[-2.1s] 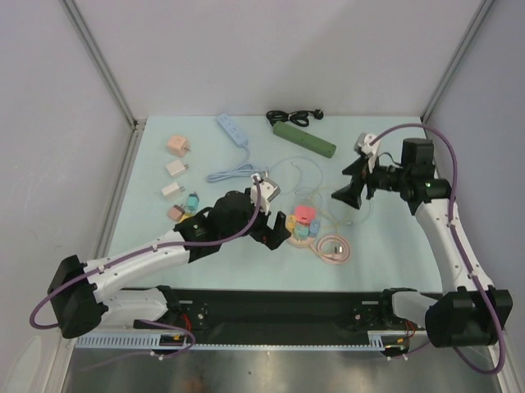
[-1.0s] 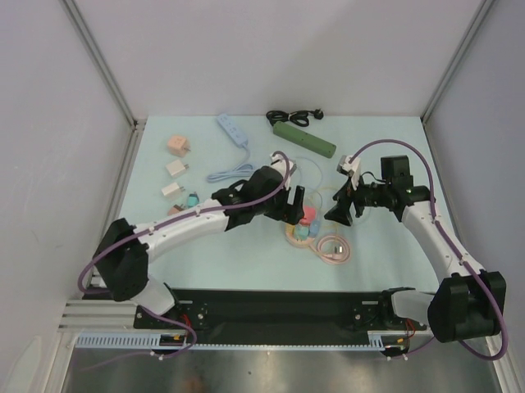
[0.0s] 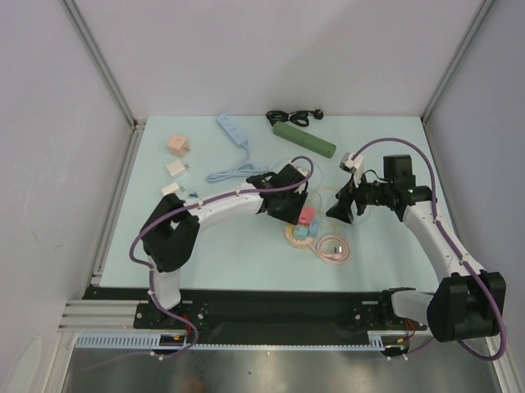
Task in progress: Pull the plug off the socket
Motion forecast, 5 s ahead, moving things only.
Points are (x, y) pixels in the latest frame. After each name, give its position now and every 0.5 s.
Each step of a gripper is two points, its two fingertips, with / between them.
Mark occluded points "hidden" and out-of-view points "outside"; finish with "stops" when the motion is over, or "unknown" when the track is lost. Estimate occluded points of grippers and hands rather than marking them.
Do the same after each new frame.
round pink power socket: (299, 233) (297, 231) (294, 225) (298, 214) (303, 208) (308, 205) (312, 205) (318, 207) (320, 210) stops
red cube adapter: (305, 214) (304, 212) (304, 207) (309, 196) (315, 192) (321, 189) (324, 191) (326, 194) stops
teal charger plug: (300, 232) (297, 230) (293, 225) (297, 215) (302, 212) (306, 211) (310, 213) (313, 216) stops
blue charger plug: (313, 228) (310, 227) (307, 224) (311, 216) (317, 214) (322, 213) (325, 215) (327, 219) stops
thin yellow cable: (326, 209) (324, 210) (319, 214) (315, 218) (314, 219) (313, 221) (312, 224) (312, 227) (312, 231) stops
robot's left gripper: (283, 217)/(296, 222) (288, 217)/(295, 220) (283, 212)/(290, 215) (290, 195)/(297, 199) (298, 190)/(305, 194) (305, 188)/(311, 193) (308, 190)/(315, 195) (308, 192)/(321, 204) (307, 199)/(319, 212) (309, 201)/(314, 206) (301, 204)/(307, 209)
robot's right gripper: (326, 213)/(335, 197) (326, 213)/(335, 197) (327, 207)/(337, 196) (322, 208)/(331, 202) (319, 202)/(328, 203) (316, 202)/(322, 205) (319, 203)/(322, 205) (322, 205)/(328, 202) (322, 206)/(328, 204) (322, 207)/(330, 203) (317, 209)/(325, 204)

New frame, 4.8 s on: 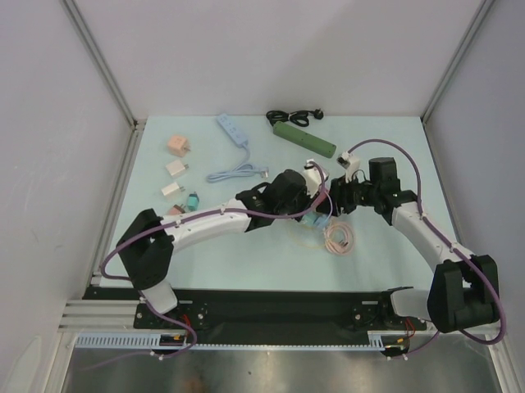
round pink power socket: (319, 211) (330, 207) (340, 202) (355, 196) (368, 192) (369, 191) (361, 193) stops
red cube adapter: (325, 199) (332, 194) (343, 187) (361, 181) (375, 177) (376, 177) (368, 179) (371, 183) stops
yellow charger plug: hidden (304, 205) (281, 201) (251, 200) (179, 194) (119, 181) (162, 177) (209, 185) (216, 190) (217, 195) (214, 201)
teal charger plug: (309, 219) (320, 213) (330, 206) (344, 196) (355, 190) (356, 188) (350, 190) (354, 190) (358, 191) (358, 191) hidden
blue charger plug: (322, 222) (331, 217) (339, 211) (354, 203) (365, 197) (365, 195) (359, 195) (365, 195) (369, 196) (368, 196) hidden
thin yellow cable: (310, 234) (314, 234) (308, 231) (296, 227) (266, 226) (239, 232) (255, 242) (273, 246) (275, 247) (274, 247) (269, 247)
robot's left gripper: (304, 202)/(310, 208) (300, 205)/(306, 211) (288, 204)/(294, 211) (251, 194)/(256, 202) (192, 182)/(195, 193) (99, 165)/(99, 176) (190, 165)/(195, 171) (217, 176)/(223, 182) (223, 182)/(229, 187) (222, 189)/(228, 194) (222, 194)/(227, 199)
robot's right gripper: (319, 207)/(327, 203) (333, 202)/(343, 199) (340, 198)/(350, 196) (358, 188)/(369, 189) (371, 186)/(381, 189) (372, 180)/(380, 184) (359, 186)/(365, 190) (371, 181)/(388, 183) (379, 195)/(394, 173) (348, 251)/(342, 227) (351, 242)/(346, 226)

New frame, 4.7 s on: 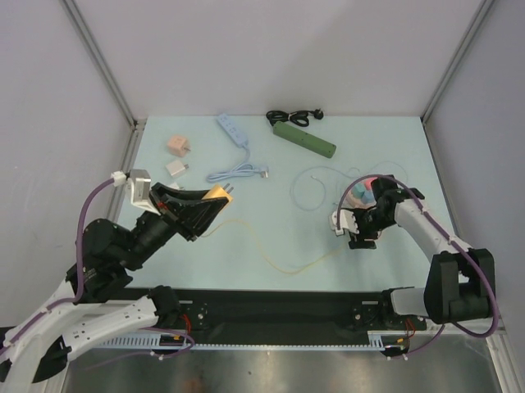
round pink power socket: (360, 196) (360, 196) (358, 199) (355, 211) stops
red cube adapter: (373, 184) (374, 184) hidden (367, 198) (365, 201) hidden (365, 201) stops
yellow charger plug: (217, 197) (213, 203) (218, 207) (232, 209) (231, 212) (204, 204) hidden hidden hidden (164, 209) (164, 209)
teal charger plug: (358, 191) hidden (358, 190) hidden (350, 213) (350, 213) hidden (350, 213) hidden (350, 213) (350, 213)
blue charger plug: (368, 196) hidden hidden hidden (363, 217) stops
thin yellow cable: (273, 247) (266, 247) (265, 243) (273, 236) (273, 219) (223, 203) (187, 207) (177, 213) stops
robot's left gripper: (223, 191)/(228, 196) (219, 195)/(224, 200) (222, 203)/(227, 207) (238, 205)/(244, 209) (232, 209)/(239, 211) (205, 205)/(212, 204) (174, 209)/(180, 204) (167, 210)/(173, 205) (161, 210)/(167, 205) (156, 210)/(174, 197) (202, 187)/(226, 185)
robot's right gripper: (351, 247)/(346, 228) (350, 240)/(346, 229) (352, 210)/(352, 210) (347, 218)/(347, 218) (342, 202)/(342, 202) (261, 200)/(261, 200) (200, 189)/(200, 189) (190, 195)/(192, 193) (212, 203)/(220, 186) (310, 197)/(318, 175) (362, 208)/(380, 194)

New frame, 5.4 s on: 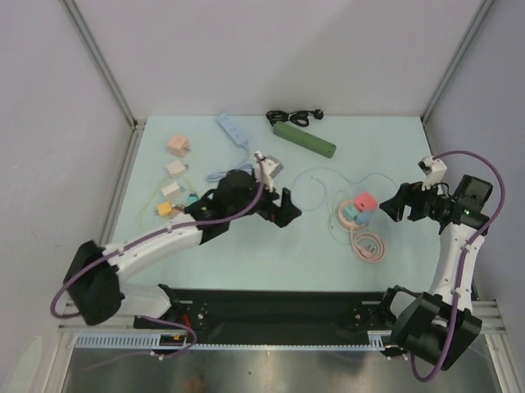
red cube adapter: (365, 201) (365, 201) (365, 201) (366, 201) (369, 203) (369, 206) (365, 210) (361, 211) (359, 211) stops
teal charger plug: (350, 213) (350, 213) (350, 213) (350, 213) (352, 213) (348, 213) (343, 212) (340, 212) stops
blue charger plug: (363, 217) (363, 217) (363, 217) (363, 217) (363, 218) (358, 221) (350, 223) (345, 223) stops
robot's left gripper: (279, 196)/(300, 211) (329, 199)/(356, 199) (333, 213)/(357, 202) (340, 216)/(355, 208) (346, 214)/(355, 209) (344, 213)/(353, 210) (340, 211)/(347, 210) (336, 209)/(343, 209) stops
robot's right gripper: (380, 205)/(400, 199) (387, 204)/(406, 203) (390, 203)/(409, 203) (391, 203)/(410, 203) (392, 203)/(410, 203) (386, 207)/(403, 206) (379, 214)/(390, 210) (376, 213)/(387, 210) (371, 212)/(381, 210) (357, 211)/(366, 209) (358, 209)/(360, 208)

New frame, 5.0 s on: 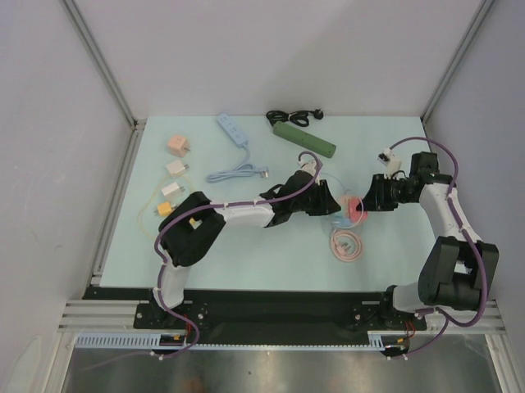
round pink power socket: (345, 210) (346, 206) (347, 203) (345, 206) (342, 210) (344, 209) (349, 205) (348, 205) (348, 204) (358, 203) (375, 197)
red cube adapter: (357, 209) (357, 204) (359, 201) (356, 206) (353, 213) (355, 213) (359, 210) (359, 210) (359, 210) (369, 207) (386, 201)
teal charger plug: (336, 210) (336, 206) (338, 204) (336, 206) (332, 209) (333, 208) (337, 205) (336, 205) (335, 205) (335, 203) (323, 205)
blue charger plug: (341, 221) (341, 216) (343, 213) (339, 216) (335, 221) (337, 221) (342, 219) (341, 219) (340, 219) (350, 217) (367, 211)
robot's left gripper: (333, 208)/(340, 208) (334, 204)/(340, 203) (336, 200)/(342, 200) (335, 200)/(342, 201) (330, 206)/(336, 207) (331, 205)/(337, 206) (335, 202)/(342, 203) (333, 202)/(340, 203) (331, 203)/(337, 204) (329, 200)/(335, 200) (321, 206)/(326, 207)
robot's right gripper: (357, 208)/(360, 208) (358, 202)/(360, 203) (362, 201)/(363, 202) (362, 202)/(363, 203) (353, 206)/(359, 208) (350, 209)/(362, 213) (348, 211)/(354, 213) (349, 210)/(356, 212) (348, 210)/(355, 212) (362, 206)/(372, 207) (376, 201)/(384, 203)

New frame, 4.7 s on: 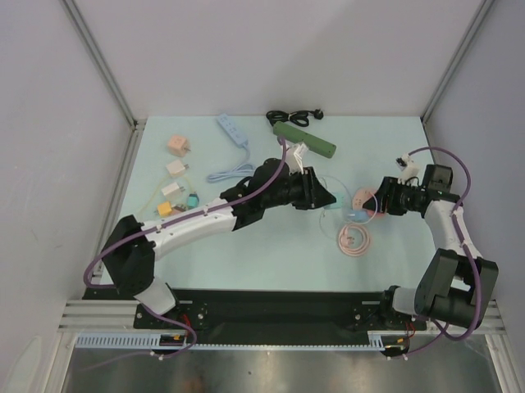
round pink power socket: (366, 202) (380, 192) (382, 181) (382, 170) (365, 166) (365, 169) (361, 174) (361, 180) (360, 183) stops
red cube adapter: (377, 205) (391, 197) (392, 188) (392, 177) (374, 172) (373, 173) (369, 177) (370, 179) stops
teal charger plug: (334, 201) (306, 202) (244, 184) (207, 179) (275, 187) (271, 197) (249, 206) (283, 214) (304, 216) (298, 215) (293, 214)
blue charger plug: (358, 215) (371, 205) (371, 192) (372, 179) (355, 175) (354, 176) (352, 180) (353, 181) (354, 182) stops
robot's left gripper: (329, 199)/(335, 199) (304, 197)/(308, 201) (237, 177)/(238, 185) (199, 170)/(200, 178) (281, 183)/(283, 188) (259, 187)/(253, 197) (226, 198)/(217, 211) (305, 210)/(305, 215) (300, 217)/(301, 222) (299, 214)/(300, 219) (291, 209)/(293, 215)
robot's right gripper: (365, 205)/(374, 206) (379, 197)/(387, 199) (384, 176)/(390, 179) (381, 173)/(387, 177) (362, 167)/(369, 171) (365, 169)/(372, 173) (360, 173)/(364, 178) (361, 181)/(367, 189) (378, 172)/(394, 179) (373, 201)/(384, 181) (344, 248)/(338, 222)

